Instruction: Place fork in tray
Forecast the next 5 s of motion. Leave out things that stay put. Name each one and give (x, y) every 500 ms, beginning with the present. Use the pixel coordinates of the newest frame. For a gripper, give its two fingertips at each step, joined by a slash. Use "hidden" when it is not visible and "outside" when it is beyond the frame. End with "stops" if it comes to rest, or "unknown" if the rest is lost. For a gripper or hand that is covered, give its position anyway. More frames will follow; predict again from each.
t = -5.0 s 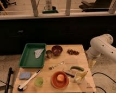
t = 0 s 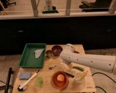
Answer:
robot's right gripper: (71, 69)/(62, 59) (70, 68)/(62, 59) (70, 67)/(62, 59) (69, 67)/(60, 59) (64, 67)/(56, 59) (62, 68)/(55, 59) (60, 69)/(53, 60) (58, 69)/(51, 61) (58, 70)/(52, 62) (56, 67)/(55, 64) (56, 66)/(55, 65)

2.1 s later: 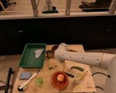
metal fork: (56, 66) (56, 66) (56, 66) (56, 66) (56, 66) (56, 66) (55, 65) (54, 64) (52, 63) (51, 62) (49, 61)
robot's right gripper: (64, 67)/(55, 59) (62, 68)/(54, 59) (60, 69)/(53, 60) (58, 70)/(51, 61) (58, 69)/(53, 63) (56, 66)/(55, 65) (56, 66)/(55, 65) (55, 66)/(55, 65) (54, 63)/(54, 62) (51, 62)/(51, 61) (48, 61)/(47, 61)

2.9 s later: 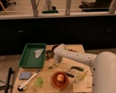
metal fork: (56, 65) (54, 64) (53, 63) (51, 62) (50, 61) (48, 60) (47, 59) (45, 58) (44, 57) (42, 56) (41, 56)
robot's right gripper: (56, 66)/(55, 65) (55, 66)/(55, 65) (54, 63)/(54, 63) (51, 62)/(51, 61) (49, 61)/(48, 61) (45, 61)/(45, 60) (43, 60)/(42, 60) (41, 59)/(40, 59) (40, 59)/(39, 59) (39, 59)/(38, 58) (39, 58)/(38, 58)

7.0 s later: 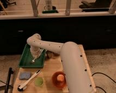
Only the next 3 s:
metal fork: (37, 58) (38, 60) stops

